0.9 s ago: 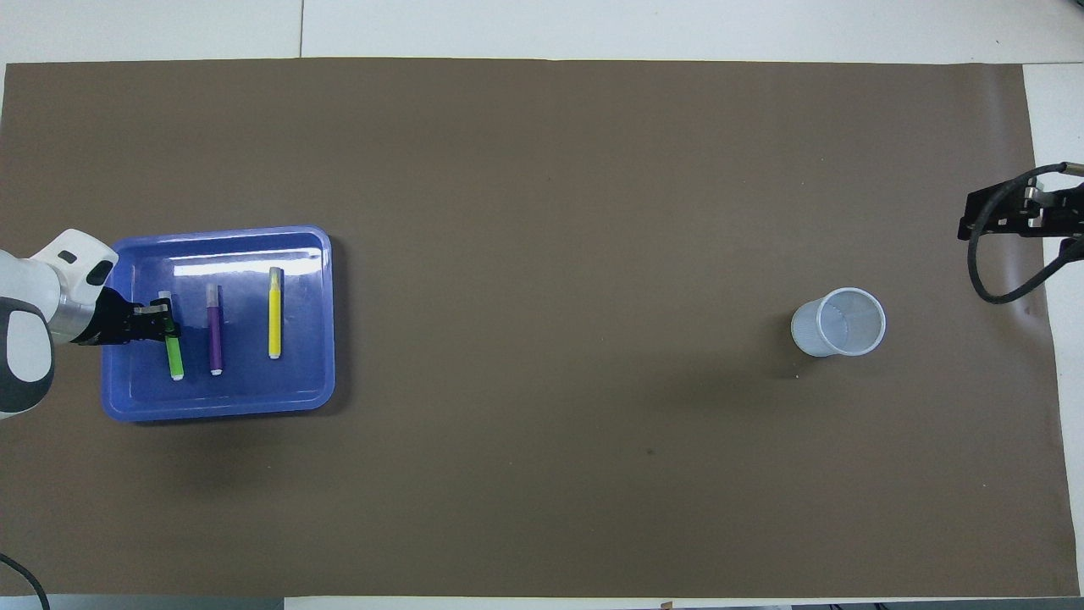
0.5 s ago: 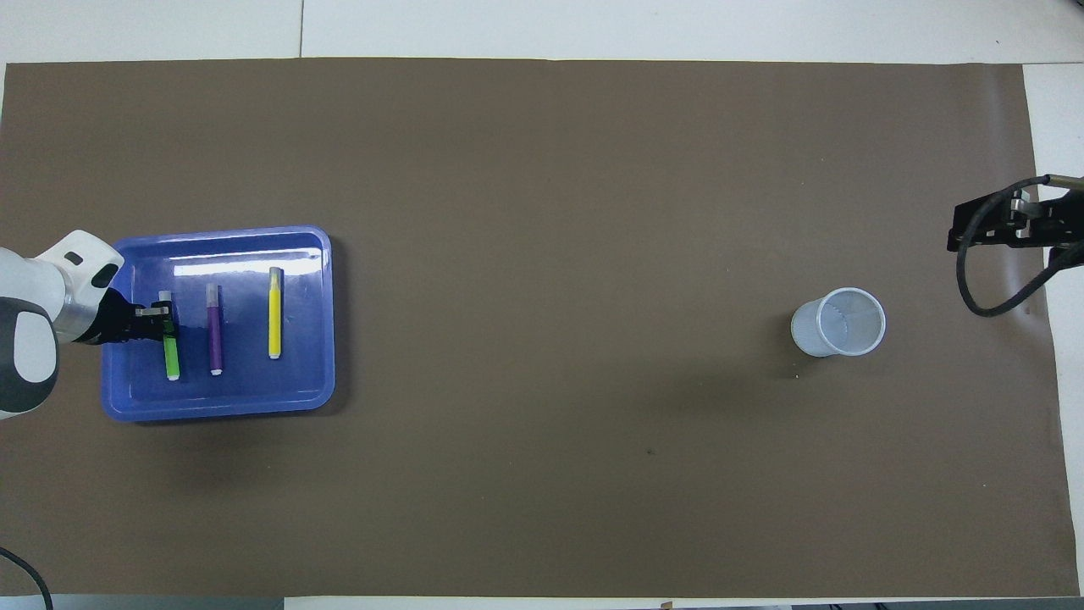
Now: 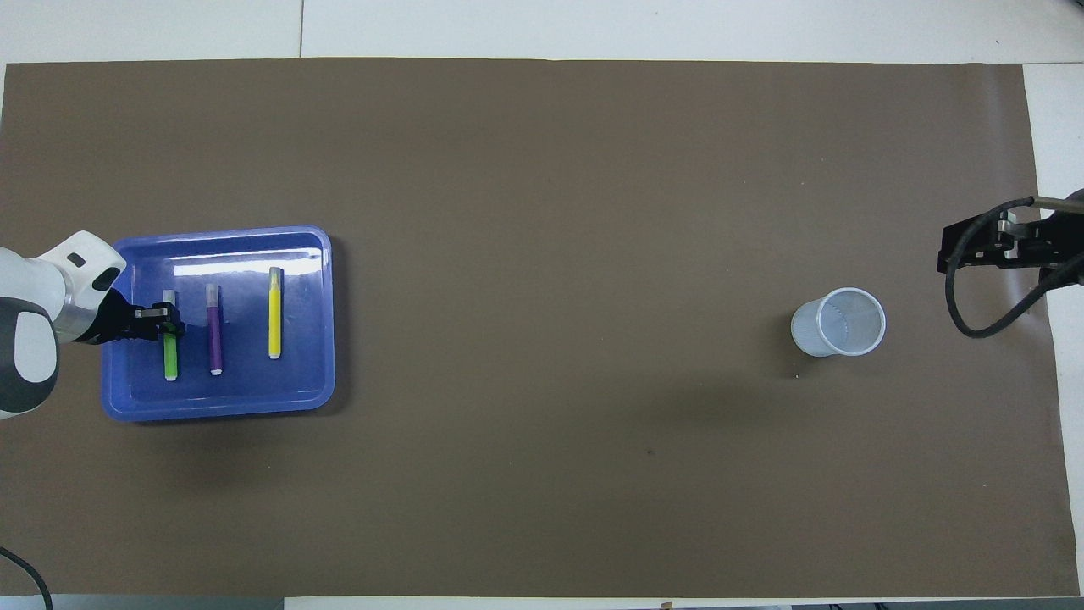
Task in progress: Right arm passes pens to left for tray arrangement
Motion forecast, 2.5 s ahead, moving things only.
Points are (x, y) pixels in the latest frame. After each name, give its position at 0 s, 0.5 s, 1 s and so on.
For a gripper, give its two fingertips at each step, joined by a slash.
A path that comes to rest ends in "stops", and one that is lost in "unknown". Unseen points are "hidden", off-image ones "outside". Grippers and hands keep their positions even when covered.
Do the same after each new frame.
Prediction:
robot's left gripper: (176, 328)/(155, 331) (181, 320)/(122, 330) (155, 289)/(89, 301) (140, 296)/(58, 308) (97, 353)/(1, 371) (109, 297)/(16, 317)

